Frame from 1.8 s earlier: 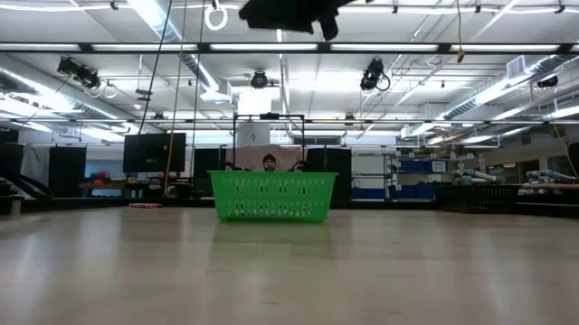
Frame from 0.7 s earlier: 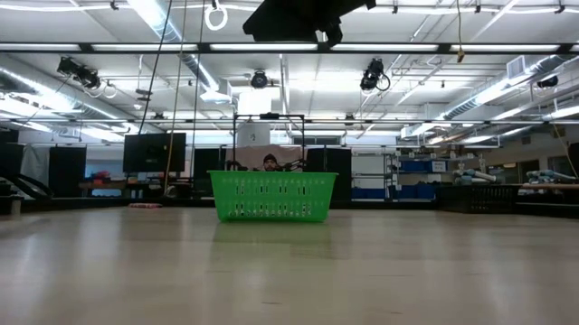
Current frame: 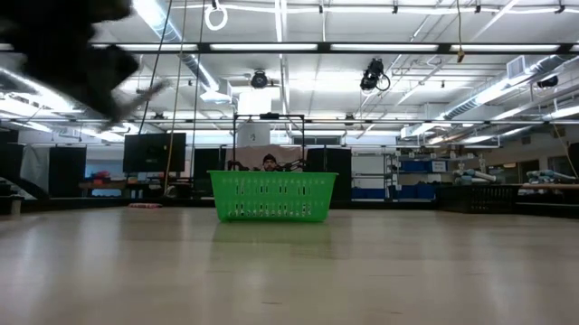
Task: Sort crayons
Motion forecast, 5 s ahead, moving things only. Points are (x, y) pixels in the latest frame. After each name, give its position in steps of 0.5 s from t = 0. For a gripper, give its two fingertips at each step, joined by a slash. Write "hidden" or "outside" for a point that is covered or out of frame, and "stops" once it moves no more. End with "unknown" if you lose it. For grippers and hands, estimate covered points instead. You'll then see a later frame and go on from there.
pinkish crayon: (136, 103) (256, 147) hidden hidden hidden hidden hidden hidden hidden hidden hidden
dark crayon: hidden hidden hidden hidden hidden hidden hidden hidden (117, 85) (187, 26) (220, 3)
robot's left gripper: (133, 118)/(130, 117) (248, 154)/(248, 153) (253, 173)/(254, 171) (92, 82)/(69, 63) outside outside outside outside (171, 42)/(170, 41) outside outside
robot's right gripper: outside outside outside outside outside outside outside outside outside outside outside/(225, 4)

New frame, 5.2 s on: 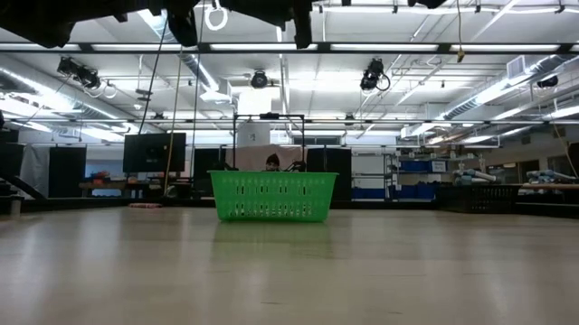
dark crayon: (223, 5) (227, 5) (243, 5) (398, 112) (462, 163) hidden hidden hidden hidden hidden hidden
robot's left gripper: outside outside outside (157, 37)/(130, 14) (156, 38)/(129, 15) (153, 40)/(123, 16) (49, 100)/outside outside outside outside outside
robot's right gripper: outside outside outside (400, 123)/(402, 122) (467, 172)/(470, 170) (456, 193)/(463, 191) (417, 143)/(430, 141) (347, 86)/(360, 92) (328, 85)/(341, 88) (321, 88)/(333, 94) (322, 89)/(333, 94)

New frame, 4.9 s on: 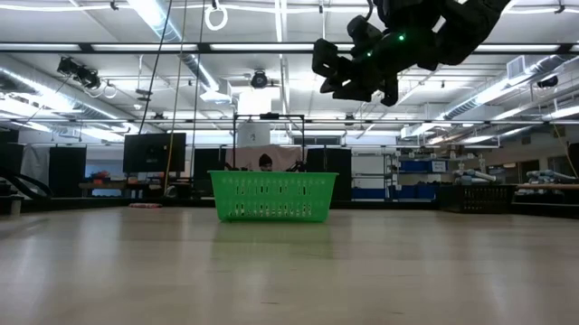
gray-green crayon: hidden hidden hidden hidden hidden (168, 27) (251, 89) hidden hidden hidden hidden
robot's left gripper: outside outside outside outside outside (190, 1)/outside (272, 94)/(272, 93) (277, 171)/(278, 170) (272, 165)/(273, 157) outside outside
robot's right gripper: (322, 89)/(333, 94) (322, 89)/(333, 94) (322, 89)/(333, 94) (321, 89)/(333, 94) (295, 22)/(303, 32) outside outside outside outside outside outside

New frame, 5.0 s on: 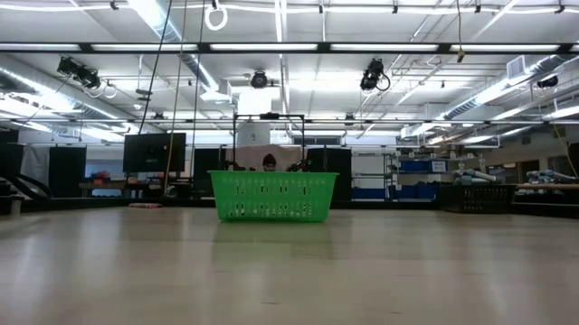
gray crayon: hidden hidden hidden hidden hidden (186, 109) (269, 135) hidden hidden hidden hidden
robot's left gripper: outside outside outside outside outside (154, 106)/(150, 107) (279, 128)/(280, 127) (284, 170)/(285, 169) (266, 129)/(265, 123) outside outside
robot's right gripper: outside outside outside/(321, 0) outside outside outside outside outside outside outside outside

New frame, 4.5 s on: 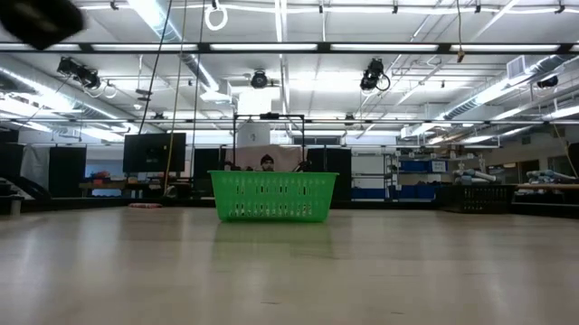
reddish crayon: hidden hidden hidden hidden hidden hidden (26, 223) (81, 218) (130, 215) (155, 213) (167, 212)
pale-wrapped crayon: hidden hidden hidden hidden hidden hidden hidden hidden (85, 215) (100, 214) (97, 214)
robot's left gripper: outside outside outside outside outside outside (100, 141)/(74, 145) (180, 152)/(167, 148) (177, 193)/(169, 187) (180, 205)/(173, 201) (181, 214)/(170, 207)

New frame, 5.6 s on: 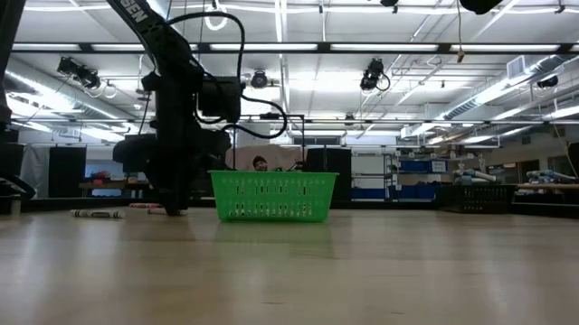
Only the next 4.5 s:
reddish crayon: (166, 212) (166, 212) (177, 163) (283, 144) hidden hidden hidden hidden hidden hidden
robot's left gripper: (180, 217)/(170, 218) (180, 218)/(176, 219) (196, 158)/(194, 158) (299, 127)/(300, 126) (295, 167)/(298, 166) (158, 119)/(148, 113) (48, 191)/(25, 195) (107, 196)/(89, 196) (120, 215)/(104, 218) (125, 220)/(115, 224)

